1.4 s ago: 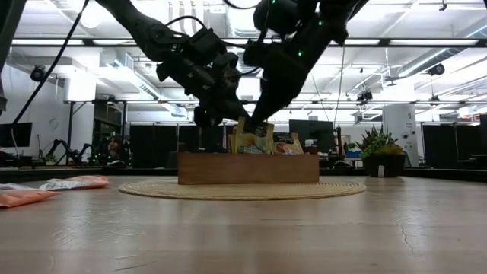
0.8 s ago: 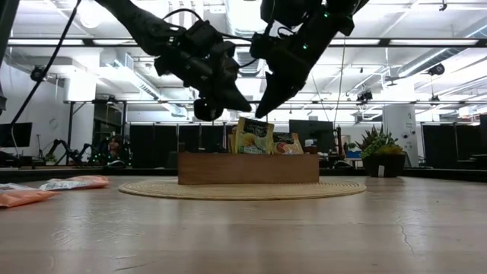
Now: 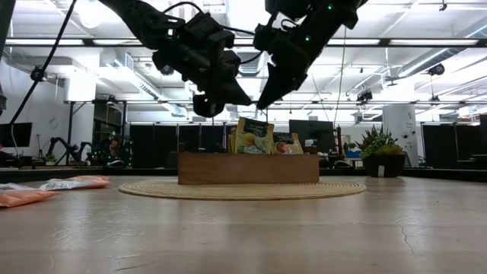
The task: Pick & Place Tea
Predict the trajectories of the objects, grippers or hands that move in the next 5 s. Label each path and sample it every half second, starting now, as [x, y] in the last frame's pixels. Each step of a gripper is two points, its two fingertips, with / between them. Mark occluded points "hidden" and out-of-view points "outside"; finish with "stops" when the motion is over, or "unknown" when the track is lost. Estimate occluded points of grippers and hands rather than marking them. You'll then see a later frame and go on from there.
robot's left gripper: [248, 100]/[248, 100] [250, 111]/[250, 111] [253, 105]/[253, 105] [251, 128]/[251, 128] [253, 116]/[253, 116] [251, 116]/[251, 116] [241, 130]/[241, 130] [234, 121]/[234, 121] [242, 113]/[242, 113] [250, 118]/[250, 118] [250, 132]/[250, 132]
robot's right gripper: [257, 107]/[257, 107] [279, 98]/[279, 98] [285, 85]/[285, 85] [292, 97]/[292, 97] [291, 96]/[291, 96] [287, 94]/[287, 94] [287, 94]/[287, 93] [287, 93]/[287, 93] [286, 93]/[286, 93] [296, 86]/[296, 86] [331, 69]/[331, 69]

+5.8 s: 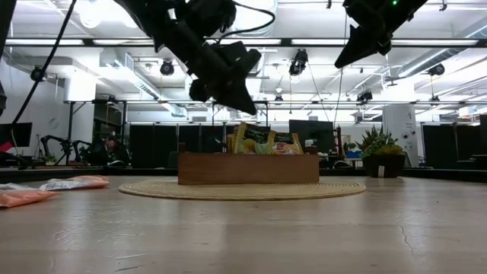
robot's left gripper: [254, 109]/[254, 109] [251, 119]/[251, 119] [245, 127]/[245, 127] [246, 117]/[246, 117] [206, 113]/[206, 113] [136, 110]/[136, 110] [102, 124]/[102, 124] [75, 148]/[67, 147] [65, 163]/[74, 164] [71, 157]/[85, 164] [72, 164]/[84, 174]
robot's right gripper: [336, 66]/[336, 66] [335, 66]/[335, 66] [335, 66]/[335, 66] [335, 66]/[335, 66] [331, 62]/[331, 62] [331, 62]/[331, 62] [331, 62]/[331, 62] [331, 62]/[331, 62] [330, 63]/[330, 63] [324, 61]/[324, 61] [324, 61]/[324, 61]

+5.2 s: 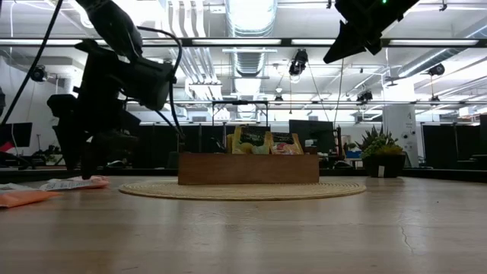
white and orange Tazo tea packet: [86, 180] [86, 180] [86, 180] [86, 180] [88, 179] [99, 167] [140, 122] [181, 72] [204, 29] [204, 13] [205, 8]
robot's left gripper: [75, 165]/[88, 174] [79, 170]/[96, 176] [76, 167]/[97, 169] [72, 173]/[94, 176] [78, 181]/[87, 182] [94, 172]/[94, 172] [132, 129]/[132, 129] [186, 62]/[186, 62] [200, 13]/[200, 13] outside outside
robot's right gripper: [324, 61]/[324, 61] [323, 56]/[323, 56] [321, 47]/[321, 47] [320, 46]/[320, 46] [320, 44]/[320, 44] [320, 44]/[320, 44] [316, 40]/[316, 40] [297, 35]/[298, 39] [260, 14]/[258, 28] outside/[228, 8] outside/[215, 8]

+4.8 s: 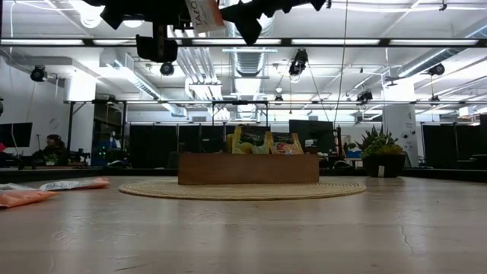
white and orange Tazo tea packet: [204, 10] [207, 5] [210, 1] [214, 0] [233, 0] hidden hidden hidden hidden hidden hidden
robot's left gripper: outside outside outside outside outside outside [229, 1]/outside outside outside outside outside
robot's right gripper: outside/[217, 11] outside/[215, 7] outside/[213, 1] outside outside outside outside outside outside stops

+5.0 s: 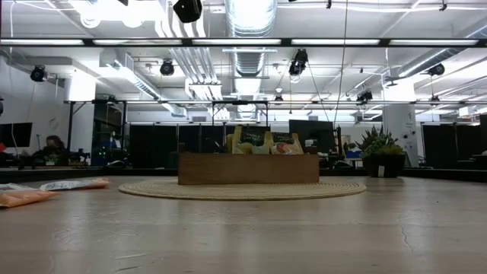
white and orange Tazo tea packet: hidden hidden [228, 35] [214, 83] [204, 118] [201, 133] [200, 143] [202, 152] [203, 159] stops
robot's left gripper: outside outside [216, 28]/[216, 28] [199, 76]/[199, 76] [195, 104]/[195, 104] [193, 124]/[193, 124] [194, 128]/[194, 128] [187, 128]/[187, 127] [194, 122]/[194, 120] [190, 126]/[192, 119] [180, 146]/[182, 138]

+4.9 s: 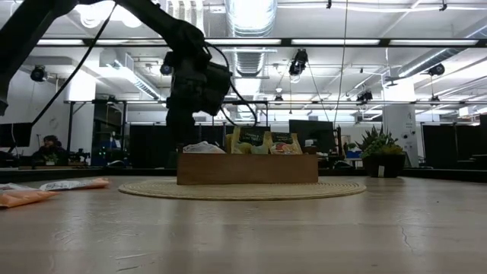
white and orange Tazo tea packet: [203, 159] [203, 157] [203, 155] [203, 150] [202, 135] [199, 134] [197, 140] [197, 148] [197, 151] [198, 154] [199, 156]
robot's left gripper: [181, 143]/[183, 135] [183, 150]/[185, 142] [192, 146]/[194, 140] [189, 141]/[189, 141] [196, 126]/[196, 126] [192, 122]/[192, 122] [192, 124]/[192, 124] [190, 133]/[190, 133] [192, 127]/[193, 122] [183, 96]/[185, 89] [140, 85]/[144, 78]

